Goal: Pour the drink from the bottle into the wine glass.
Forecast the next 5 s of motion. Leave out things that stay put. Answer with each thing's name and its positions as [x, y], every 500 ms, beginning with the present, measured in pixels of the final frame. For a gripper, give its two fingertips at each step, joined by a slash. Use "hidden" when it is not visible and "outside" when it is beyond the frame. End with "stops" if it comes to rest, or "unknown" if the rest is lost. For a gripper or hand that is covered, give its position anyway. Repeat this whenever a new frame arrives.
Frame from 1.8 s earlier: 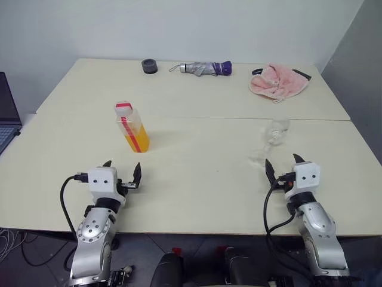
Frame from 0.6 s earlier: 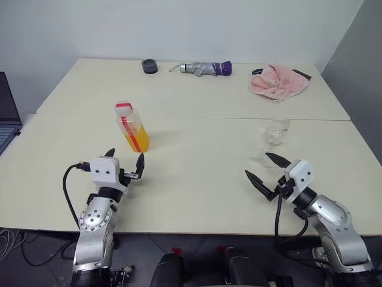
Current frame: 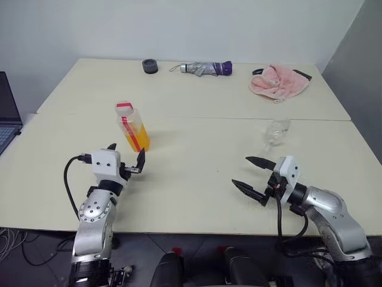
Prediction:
clear bottle of orange drink: [133, 129] [133, 129] [133, 129] [133, 129] [134, 129] [136, 129] [167, 141] [197, 157] [203, 158] [208, 158] [208, 158]
white bottle cap with red stripe: [124, 108] [124, 108] [124, 108] [124, 108] [126, 108] [129, 108] [162, 119] [195, 135] [204, 139] [209, 140] [209, 139]
left gripper: [116, 143]/[144, 148] [115, 129]/[143, 134] [116, 117]/[145, 121] [118, 112]/[144, 115] [121, 112]/[142, 114] [125, 112]/[143, 114] [164, 121]/[179, 129] [203, 138]/[211, 151] [213, 142]/[217, 156] [218, 143]/[223, 158] [218, 143]/[223, 158]
right gripper: [232, 180]/[245, 158] [225, 171]/[236, 146] [220, 168]/[231, 143] [218, 167]/[229, 141] [217, 166]/[228, 140] [217, 165]/[228, 140] [221, 161]/[234, 137] [215, 151]/[232, 129] [205, 144]/[222, 123] [192, 147]/[207, 124] [196, 139]/[204, 126]

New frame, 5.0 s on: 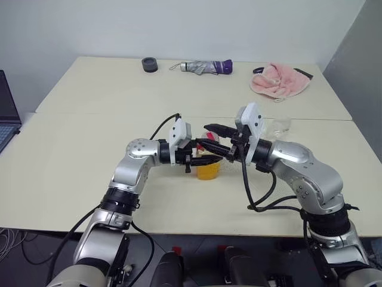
clear bottle of orange drink: [208, 158] [208, 156] [207, 154] [207, 152] [205, 152] [204, 152] [206, 152] [205, 153] [204, 153] [204, 150] [204, 149]
white bottle cap with red stripe: [209, 139] [209, 137] [209, 135] [209, 134] [208, 134] [207, 134] [209, 133] [208, 134] [207, 135] [207, 132] [207, 130]
left gripper: [218, 143]/[223, 158] [217, 142]/[222, 156] [217, 140]/[222, 154] [216, 138]/[221, 153] [215, 137]/[219, 152] [214, 137]/[218, 152] [216, 137]/[221, 152] [216, 139]/[220, 154] [214, 139]/[219, 155] [214, 136]/[218, 152] [213, 135]/[218, 150]
right gripper: [196, 139]/[204, 126] [196, 137]/[206, 124] [196, 135]/[209, 123] [197, 133]/[209, 123] [204, 139]/[216, 119] [204, 138]/[220, 115] [196, 131]/[216, 117] [194, 137]/[206, 123] [196, 145]/[200, 126] [195, 140]/[205, 118] [195, 135]/[212, 112]

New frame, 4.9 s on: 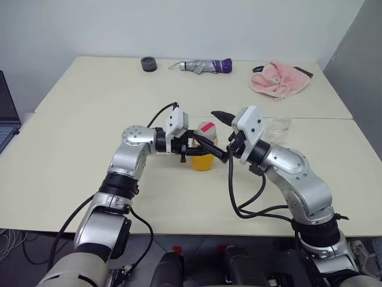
white bottle cap with red stripe: [207, 130] [207, 130] [206, 130] [204, 130] [204, 130] [204, 131] [206, 130] [210, 127] [215, 127] [226, 127] [261, 135]
right gripper: [194, 135]/[211, 112] [199, 135]/[216, 114] [208, 133]/[226, 114] [212, 141]/[229, 120] [204, 149]/[220, 127] [193, 147]/[210, 124] [191, 142]/[206, 120] [191, 137]/[206, 117] [197, 132]/[208, 118] [213, 123]/[217, 118] [248, 131]/[252, 127]

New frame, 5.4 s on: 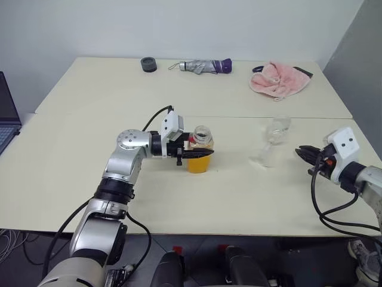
clear bottle of orange drink: [200, 150] [196, 150] [166, 136] [119, 122] [108, 123] [105, 124] [103, 125] [105, 125] [103, 125] [101, 126] [100, 127]
white bottle cap with red stripe: [309, 154] [306, 161] [301, 161] hidden [303, 162] [303, 162] [302, 162] hidden hidden hidden hidden
left gripper: [210, 136]/[214, 151] [206, 136]/[211, 151] [168, 119]/[179, 130] [111, 106]/[129, 110] [99, 109]/[123, 113] [97, 121]/[124, 126] [95, 141]/[122, 145] [131, 153]/[153, 165] [147, 150]/[164, 167] [162, 147]/[176, 168] [173, 145]/[183, 169]
right gripper: [295, 149]/[299, 146] [288, 164]/[303, 152] [256, 154]/[274, 134] [181, 146]/[196, 121] [168, 152]/[181, 126] [173, 161]/[185, 134] [190, 164]/[203, 140] [232, 132]/[251, 122] [245, 134]/[261, 133] [257, 137]/[270, 144] [262, 138]/[271, 149]

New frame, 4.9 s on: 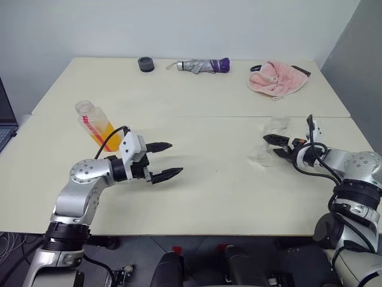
clear wine glass: [272, 140] [269, 139] [238, 107] [213, 107] [202, 118] [199, 123] [193, 125] [190, 128] stops
left gripper: [173, 145]/[183, 169] [173, 145]/[184, 169] [164, 145]/[177, 165] [154, 144]/[170, 162] [147, 145]/[164, 161] [143, 144]/[160, 160] [139, 140]/[158, 156] [142, 128]/[160, 147] [143, 125]/[162, 145] [144, 132]/[163, 151] [127, 153]/[149, 166]
right gripper: [263, 137]/[273, 149] [258, 141]/[263, 146] [230, 120]/[236, 121] [206, 121]/[214, 120] [196, 129]/[204, 127] [192, 134]/[201, 133] [186, 136]/[195, 135] [182, 140]/[194, 137] [178, 148]/[199, 135] [184, 156]/[201, 141] [204, 170]/[217, 150]

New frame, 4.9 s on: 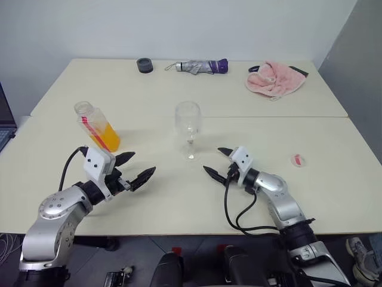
clear bottle of orange drink: [98, 127] [99, 127] [101, 126] [101, 124] [102, 124] [104, 123] [103, 123] [103, 123] [110, 120] [141, 105] [169, 90]
left gripper: [135, 152]/[156, 167] [92, 157]/[120, 161] [80, 136]/[110, 139] [82, 131]/[110, 134] [88, 127]/[115, 132] [95, 122]/[123, 128] [94, 116]/[122, 121] [93, 114]/[113, 118] [100, 111]/[118, 114] [133, 97]/[150, 102] [165, 82]/[179, 91]
right gripper: [203, 166]/[217, 148] [209, 187]/[218, 158] [203, 194]/[211, 165] [201, 190]/[209, 161] [199, 185]/[208, 155] [201, 191]/[210, 160] [200, 189]/[209, 158] [199, 188]/[208, 156] [198, 182]/[208, 151] [199, 160]/[214, 133] [201, 140]/[221, 118]

